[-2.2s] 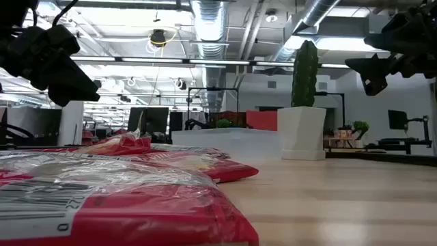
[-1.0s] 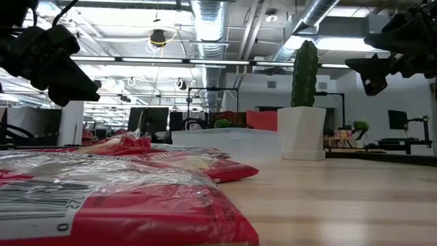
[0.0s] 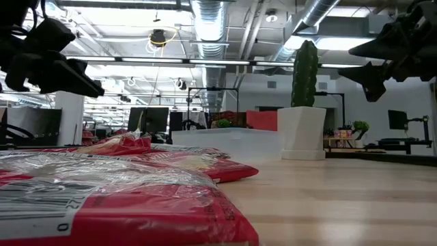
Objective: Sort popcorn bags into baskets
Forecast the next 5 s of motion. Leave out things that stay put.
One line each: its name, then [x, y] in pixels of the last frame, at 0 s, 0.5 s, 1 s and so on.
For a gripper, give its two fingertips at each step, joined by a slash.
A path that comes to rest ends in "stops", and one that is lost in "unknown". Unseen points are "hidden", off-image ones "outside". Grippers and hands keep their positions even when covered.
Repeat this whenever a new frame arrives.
red popcorn bag: [96, 148] [96, 148] [96, 148] [96, 148] [96, 148] [96, 148] [94, 147] [98, 131] [154, 69] [207, 88] [213, 127]
red popcorn bag: [188, 167] [188, 167] [188, 167] [188, 167] [188, 167] [188, 167] [191, 168] [201, 169] stops
robot's left gripper: [107, 91]/[100, 93] [113, 76]/[116, 63] [110, 81]/[115, 68] [123, 57]/[126, 36] [109, 111]/[108, 97] [94, 141]/[84, 127] [81, 169]/[71, 162] [86, 154]/[86, 154] [178, 67]/[178, 67] [206, 93]/[206, 93] [213, 128]/[213, 128]
robot's right gripper: [351, 54]/[339, 73] [349, 51]/[338, 71] [347, 47]/[340, 74] [345, 52]/[338, 77] [344, 54]/[338, 77] [344, 54]/[338, 78] [343, 55]/[337, 78] [343, 55]/[337, 78] [343, 55]/[337, 78] [341, 56]/[336, 78] [339, 56]/[336, 78]

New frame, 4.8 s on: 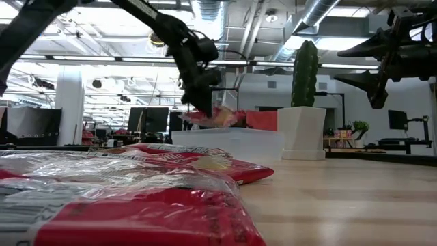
red popcorn bag: [212, 118] [215, 139] hidden hidden hidden hidden hidden hidden hidden hidden hidden
red popcorn bag: [176, 152] [176, 152] [176, 152] [176, 152] [176, 152] [178, 154] [177, 153] [178, 124] [195, 123] [212, 123] [226, 122]
robot's left gripper: [212, 118]/[212, 118] [209, 132]/[210, 132] [195, 92]/[197, 84] [185, 65]/[177, 59] [181, 118]/[169, 123] [173, 157]/[160, 168] [162, 160]/[161, 161] [185, 98]/[185, 98] [216, 76]/[216, 76] [230, 100]/[230, 100] [245, 113]/[245, 113]

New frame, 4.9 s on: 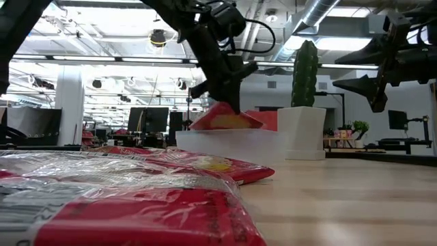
red popcorn bag: [152, 153] [152, 153] [152, 153] [152, 153] [152, 153] [152, 153] [167, 152] [178, 127] [189, 102] [215, 102] [226, 118]
translucent plastic basket: [231, 145] [231, 145] [231, 145] [231, 145] [231, 145] [231, 145] [241, 145] stops
robot's left gripper: [242, 110]/[242, 110] [257, 122]/[257, 122] [253, 119]/[261, 117] [185, 58]/[193, 54] [137, 129]/[152, 121] [146, 157]/[162, 149] [153, 164]/[154, 164] [142, 136]/[142, 136] [164, 87]/[164, 87] [212, 91]/[212, 91] [221, 113]/[221, 113]

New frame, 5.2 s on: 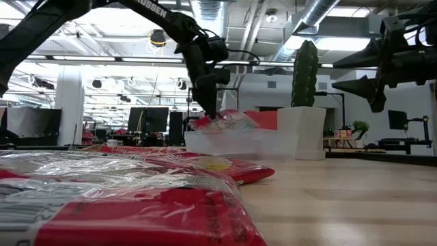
red popcorn bag: [135, 154] [135, 154] [135, 154] [136, 154] [139, 153] [142, 152] [151, 145] [188, 110] [219, 99] [242, 121] [247, 127]
robot's left gripper: [215, 116]/[215, 116] [215, 116]/[215, 116] [200, 97]/[202, 91] [177, 96]/[172, 85] [162, 145]/[152, 140] [140, 172]/[128, 169] [139, 168]/[139, 168] [178, 121]/[178, 121] [220, 82]/[220, 82] [232, 118]/[232, 118] [240, 126]/[240, 126]

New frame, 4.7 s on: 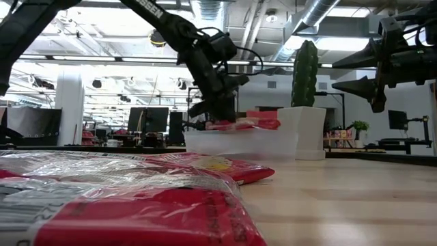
red popcorn bag: [242, 126] [250, 127] [256, 137] [258, 149] stops
red popcorn bag: [201, 169] [201, 169] [201, 169] [201, 169] [202, 169] [204, 170] [206, 171] [205, 167] [197, 151] [186, 118] [202, 94]
red popcorn bag with barcode: [113, 204] [113, 204] [113, 204] [113, 204] [113, 203] [113, 202] [114, 201] [114, 195] [113, 195] [111, 204] [111, 204]
robot's left gripper: [236, 125]/[236, 125] [243, 125]/[243, 124] [248, 121]/[252, 119] [214, 73]/[220, 63] [173, 64]/[180, 46] [168, 111]/[177, 93] [175, 156]/[184, 145] [156, 193]/[158, 193] [175, 158]/[175, 158] [186, 107]/[186, 107] [200, 80]/[200, 80]

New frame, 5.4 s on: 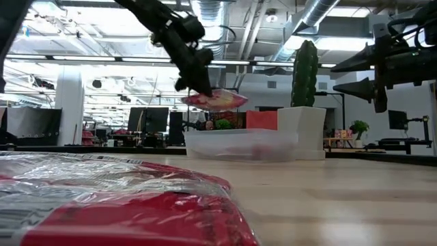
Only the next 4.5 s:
red popcorn bag: [214, 100] [218, 125] [219, 134] [220, 142] stops
red popcorn bag with barcode: [111, 204] [111, 204] [111, 204] [111, 204] [111, 204] [111, 204] [141, 204] [183, 204] [195, 150] [218, 94]
robot's left gripper: [212, 96]/[212, 96] [219, 120]/[219, 120] [218, 123]/[221, 120] [184, 57]/[185, 47] [164, 8]/outside [144, 81]/[113, 27] [102, 177]/[24, 179] outside [127, 150]/[127, 150] [213, 78]/[213, 78]
robot's right gripper: [332, 70]/[334, 88] [332, 70]/[335, 88] [332, 71]/[335, 88] [332, 71]/[335, 88] [332, 70]/[335, 88] [331, 74]/[334, 91] [329, 82]/[333, 97] stops

